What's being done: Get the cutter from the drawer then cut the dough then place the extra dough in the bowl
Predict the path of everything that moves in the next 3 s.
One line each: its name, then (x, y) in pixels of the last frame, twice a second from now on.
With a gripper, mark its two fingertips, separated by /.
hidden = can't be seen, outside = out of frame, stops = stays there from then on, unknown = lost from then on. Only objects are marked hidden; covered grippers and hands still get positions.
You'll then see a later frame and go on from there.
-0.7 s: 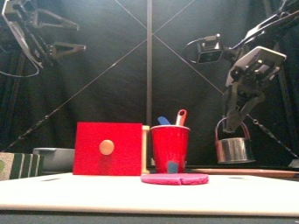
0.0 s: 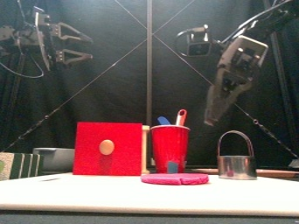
robot's left gripper: (87, 55)/(85, 38) (103, 97)/(111, 90) (120, 118)/(123, 117) (129, 135)/(130, 135) (124, 145)/(125, 145) (121, 147)/(121, 146) (122, 147)/(123, 146)
robot's right gripper: (225, 113)/(217, 122) (154, 92)/(154, 105) (118, 114)/(118, 115) (104, 143)/(105, 144) (101, 144)/(102, 144) (104, 147)/(105, 147) (108, 143)/(108, 143)

